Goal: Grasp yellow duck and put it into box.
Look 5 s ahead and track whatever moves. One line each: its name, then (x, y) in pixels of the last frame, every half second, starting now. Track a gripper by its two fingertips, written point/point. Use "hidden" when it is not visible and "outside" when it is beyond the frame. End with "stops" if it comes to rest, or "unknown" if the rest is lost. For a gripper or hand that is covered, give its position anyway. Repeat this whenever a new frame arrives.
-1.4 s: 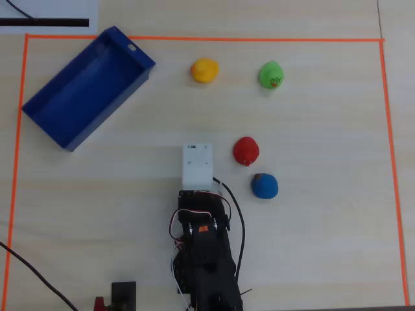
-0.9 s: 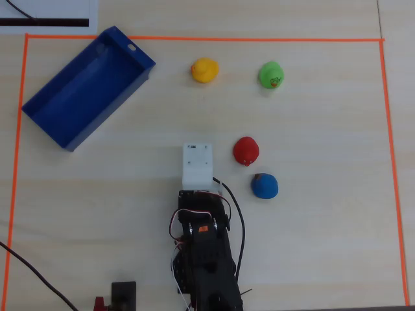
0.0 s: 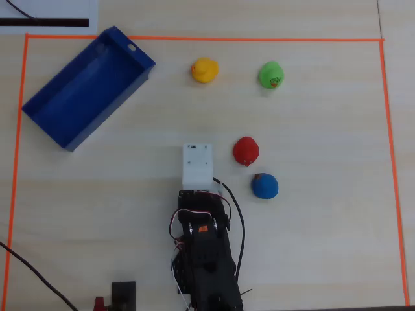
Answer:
gripper: (196, 194)/(196, 194) (196, 194)/(196, 194) (196, 194)/(196, 194) (196, 194)/(196, 194) (199, 185)/(189, 185) (180, 123)/(150, 125) (198, 75)/(168, 69) (210, 71)/(182, 63) (213, 68)/(183, 60) (212, 67)/(206, 65) (219, 59)/(216, 57)

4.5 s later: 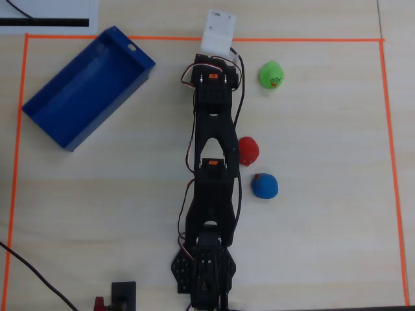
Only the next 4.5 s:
gripper: (212, 67)/(206, 65) (219, 59)/(216, 57) (152, 110)/(148, 110) (80, 112)/(75, 113) (73, 94)/(69, 95) (81, 87)/(59, 90) (121, 52)/(121, 52) (193, 158)/(193, 158) (196, 194)/(196, 194) (198, 194)/(198, 194)

